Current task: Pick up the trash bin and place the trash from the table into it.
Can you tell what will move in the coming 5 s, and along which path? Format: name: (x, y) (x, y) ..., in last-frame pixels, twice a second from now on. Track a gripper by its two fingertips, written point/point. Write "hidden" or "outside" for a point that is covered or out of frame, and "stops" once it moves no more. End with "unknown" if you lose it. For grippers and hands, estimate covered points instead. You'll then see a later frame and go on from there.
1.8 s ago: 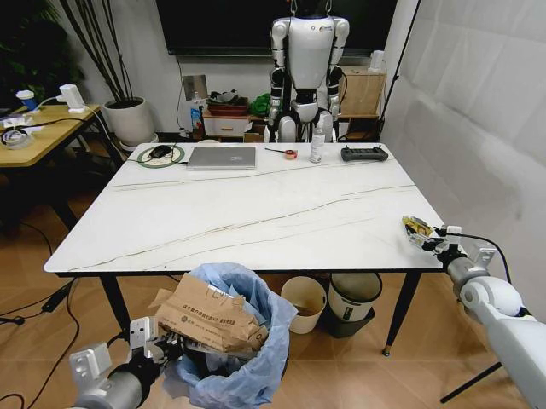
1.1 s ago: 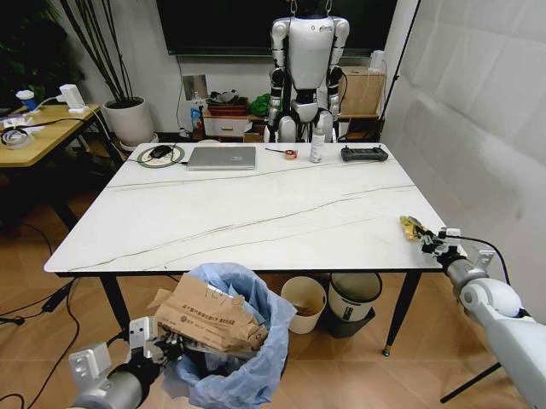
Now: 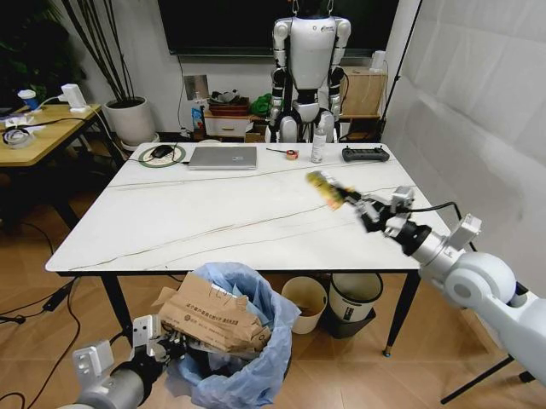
yellow snack wrapper: (326, 189) (274, 246) (238, 259) (216, 274) (216, 286) (216, 290) (217, 292) (218, 294) (219, 295) stops
robot's left gripper: (190, 324)/(190, 324) (197, 324)/(197, 324) (201, 316)/(202, 316) (198, 320)/(198, 320) (194, 320)/(194, 320) (191, 320)/(191, 320) (191, 317)/(191, 317) (192, 316)/(192, 316) (189, 321)/(189, 321) (185, 318)/(186, 318) (187, 314)/(188, 314)
robot's right gripper: (342, 188)/(342, 188) (288, 241)/(288, 241) (246, 248)/(245, 248) (232, 265)/(232, 265) (230, 277)/(230, 277) (228, 279)/(228, 281) (230, 277)/(228, 286) (236, 264)/(230, 291) (322, 172)/(300, 195) (421, 167)/(391, 177) (499, 257)/(458, 263)

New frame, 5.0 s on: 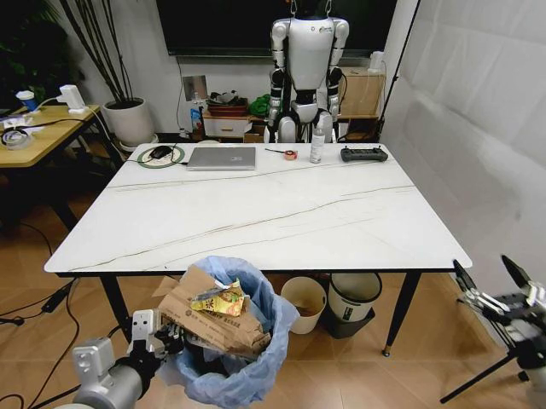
yellow snack wrapper: (219, 299) (215, 300) (212, 300) (212, 302) (211, 304) (210, 305) (207, 306) (205, 306) stops
trash bin with blue liner: (228, 332) (223, 330) (218, 329) (218, 331) (218, 334) (218, 335) (215, 335) (214, 336) stops
robot's left gripper: (187, 314)/(188, 314) (186, 309)/(186, 309) (178, 311)/(178, 311) (178, 314)/(179, 314) (178, 318)/(178, 318) (178, 322)/(178, 322) (175, 324)/(175, 324) stops
robot's right gripper: (499, 257)/(458, 263) (523, 282)/(479, 287) stops

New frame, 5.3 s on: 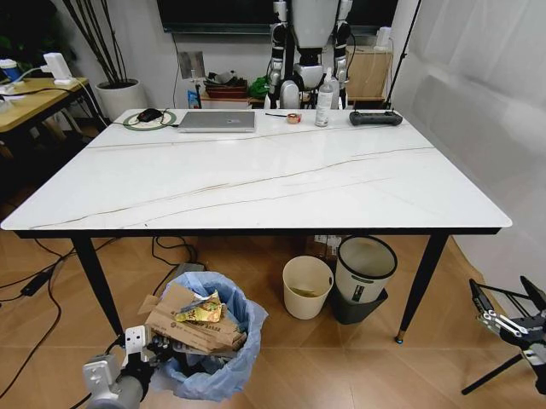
yellow snack wrapper: (200, 308) (200, 314) (200, 314) (199, 316) (197, 318) (196, 319) (195, 318) (194, 318) (193, 318) stops
trash bin with blue liner: (208, 337) (206, 343) (206, 342) (205, 344) (203, 346) (202, 347) (201, 346) (201, 346) (200, 346) (197, 345) (195, 343)
robot's left gripper: (169, 326)/(170, 326) (167, 331)/(168, 331) (168, 330)/(168, 330) (166, 332)/(166, 332) (165, 336)/(165, 336) (164, 337)/(164, 337) (163, 336)/(163, 336) (163, 336)/(163, 336) (162, 336)/(162, 336) stops

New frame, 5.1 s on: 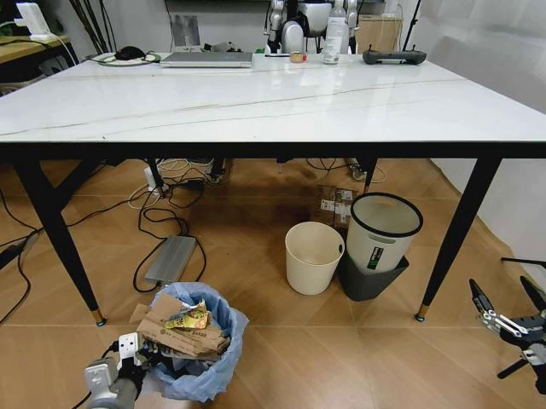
robot's left gripper: (157, 334)/(157, 334) (157, 333)/(157, 333) (158, 330)/(158, 330) (156, 333)/(156, 333) (155, 334)/(156, 334) (154, 336)/(154, 336) (153, 337)/(154, 336) (151, 336)/(154, 335) (149, 334)/(157, 331) (151, 339)/(164, 335) (149, 344)/(167, 339)

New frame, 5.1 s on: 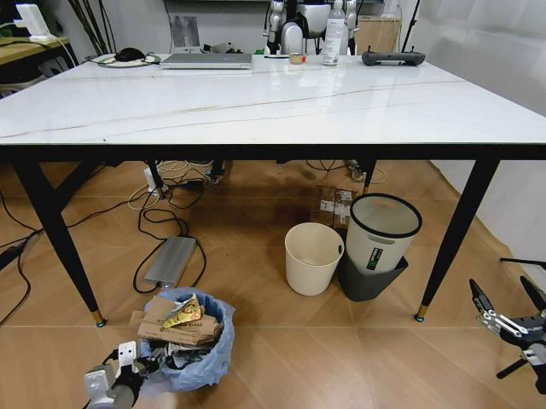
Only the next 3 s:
robot's left gripper: (147, 346)/(166, 340) (137, 354)/(165, 347) (135, 357)/(167, 350) (127, 356)/(162, 349) (124, 341)/(162, 337) (133, 291)/(173, 291) (147, 294)/(187, 300)

